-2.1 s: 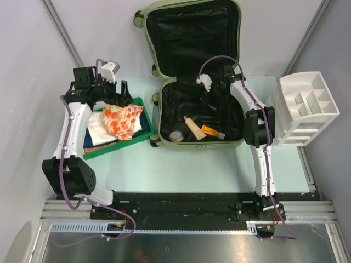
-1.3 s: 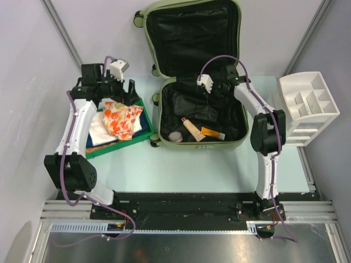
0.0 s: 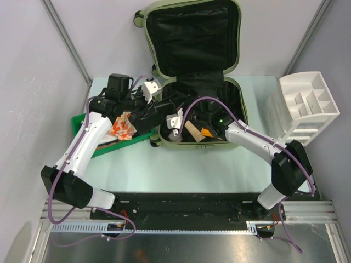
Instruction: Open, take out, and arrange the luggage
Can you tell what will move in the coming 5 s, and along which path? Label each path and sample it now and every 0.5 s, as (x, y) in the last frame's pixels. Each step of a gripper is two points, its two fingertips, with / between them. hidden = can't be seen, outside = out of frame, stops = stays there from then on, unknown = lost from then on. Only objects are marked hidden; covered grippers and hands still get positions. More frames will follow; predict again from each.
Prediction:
folded black garment: (154, 116) (121, 102) (112, 101) (114, 114) (115, 115) (113, 116) (113, 113) (113, 100) (116, 81) (115, 77) (115, 78)
green plastic tray: (113, 128) (113, 128) (113, 128) (113, 128) (113, 128) (113, 128) (112, 126) (111, 111) (114, 91) stops
orange floral cloth: (122, 120) (122, 120) (122, 120) (122, 120) (122, 120) (122, 120) (121, 118) (121, 104) (124, 86) stops
robot's left gripper: (155, 107)/(157, 111) (123, 100)/(123, 100) (106, 99)/(106, 99) (113, 122)/(116, 133) (104, 117)/(115, 130) (114, 149)/(120, 156) (114, 145)/(116, 148) (114, 130)/(114, 131) (109, 104)/(109, 105) (99, 98)/(102, 114) (88, 92)/(100, 108)
robot's right gripper: (169, 101)/(169, 101) (172, 107)/(173, 89) (178, 110)/(183, 91) (183, 109)/(188, 91) (186, 108)/(191, 90) (188, 111)/(194, 94) (189, 116)/(194, 98) (193, 113)/(199, 96) (197, 111)/(204, 94) (199, 111)/(206, 93) (203, 107)/(214, 91)

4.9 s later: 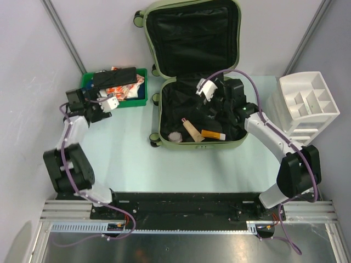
beige tube: (194, 130) (194, 130) (194, 130) (194, 131) (194, 128) (194, 101) (202, 86) (212, 90) (231, 86) (251, 81) (281, 84)
robot's left gripper: (90, 95)/(99, 111) (135, 81)/(147, 100) (191, 106)/(190, 123) (191, 125)/(186, 136) (188, 127)/(186, 130) (183, 106)/(183, 110) (197, 89)/(199, 92) (206, 96)/(208, 99) (209, 93)/(211, 96) (200, 86)/(210, 100) (197, 87)/(206, 100)
robot's right gripper: (203, 108)/(213, 91) (214, 108)/(227, 96) (224, 120)/(234, 110) (230, 121)/(241, 113) (235, 115)/(248, 107) (228, 102)/(240, 98) (207, 85)/(219, 86) (209, 79)/(220, 83) (217, 80)/(217, 80) (249, 71)/(249, 71) (310, 59)/(310, 59)

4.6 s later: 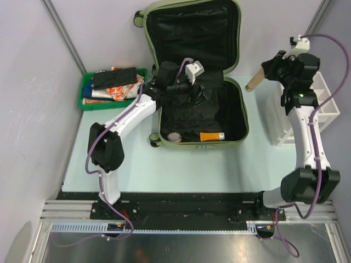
beige tube: (256, 79) (291, 87) (326, 94) (326, 92) (328, 88) stops
orange tube with white cap: (212, 136) (212, 136) (212, 136) (212, 136) (212, 136) (212, 136) (212, 136) (211, 129) (211, 107) (211, 106) (209, 111)
robot's left gripper: (198, 85)/(208, 98) (197, 87)/(206, 101) (196, 88)/(205, 103) (195, 88)/(204, 102) (193, 89)/(201, 105) (199, 114)/(201, 130) (212, 134)/(211, 144) (210, 130)/(210, 130) (209, 110)/(209, 110) (211, 106)/(211, 106) (209, 112)/(209, 112)
robot's right gripper: (263, 64)/(263, 64) (328, 64)/(328, 64) (335, 72)/(335, 72) (333, 69)/(333, 69) (316, 67)/(338, 65) (278, 63)/(301, 57) (270, 69)/(292, 64) (269, 74)/(290, 69) (255, 85)/(273, 78) (224, 112)/(229, 97) (205, 124)/(202, 113)

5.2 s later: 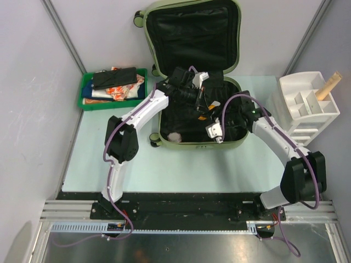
orange tube with white cap: (209, 111) (208, 109) (235, 99) hidden hidden hidden hidden hidden hidden (324, 101) (324, 102)
robot's left gripper: (209, 112)/(209, 112) (208, 110)/(208, 110) (192, 94)/(205, 97) (191, 82)/(204, 87) (197, 84)/(209, 91) (198, 84)/(209, 91) (198, 84)/(209, 91) (197, 84)/(209, 90) (197, 84)/(209, 90) (174, 96)/(184, 105) (180, 126)/(182, 136)
robot's right gripper: (205, 126)/(201, 116) (200, 116)/(199, 114) (220, 97)/(220, 97) (298, 75)/(298, 75) outside outside outside (339, 85)/outside (317, 82)/(343, 87) (279, 88)/(301, 85) (232, 110)/(247, 101)

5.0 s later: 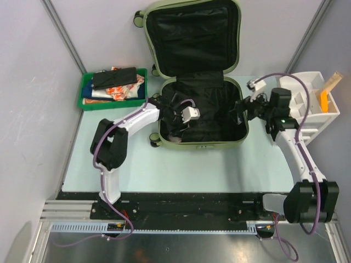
small round pink jar: (174, 138) (175, 136) (174, 135) (175, 135) (176, 134) (180, 124) (187, 112) (196, 104) (203, 100) (221, 85) (248, 71)
robot's left gripper: (179, 127)/(181, 136) (181, 128)/(183, 137) (182, 125)/(184, 135) (176, 119)/(180, 134) (176, 128)/(177, 134) (180, 122)/(180, 122) (190, 103)/(191, 105) (196, 101)/(196, 103) (200, 100)/(200, 103) (193, 74)/(201, 92) (191, 77)/(200, 93)
robot's right gripper: (229, 112)/(243, 103) (220, 128)/(231, 120) (221, 130)/(230, 122) (222, 130)/(231, 122) (222, 129)/(231, 122) (223, 125)/(233, 119) (211, 116)/(219, 105) (199, 114)/(204, 99) (200, 109)/(202, 104) (222, 90)/(226, 86) (261, 78)/(266, 75)

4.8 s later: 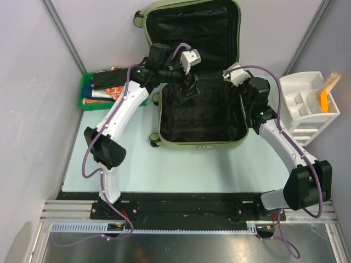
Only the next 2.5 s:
small round pink jar: (231, 71) (286, 71) (300, 77) (304, 82) (307, 84) (307, 85)
robot's left gripper: (191, 77)/(200, 92) (191, 79)/(200, 94) (191, 79)/(200, 94) (190, 79)/(199, 94) (189, 78)/(198, 93) (175, 75)/(187, 86)
robot's right gripper: (247, 81)/(252, 77) (288, 77)/(293, 75) (301, 79)/(307, 77) (294, 84)/(306, 78) (279, 84)/(296, 75) (259, 72)/(281, 66)

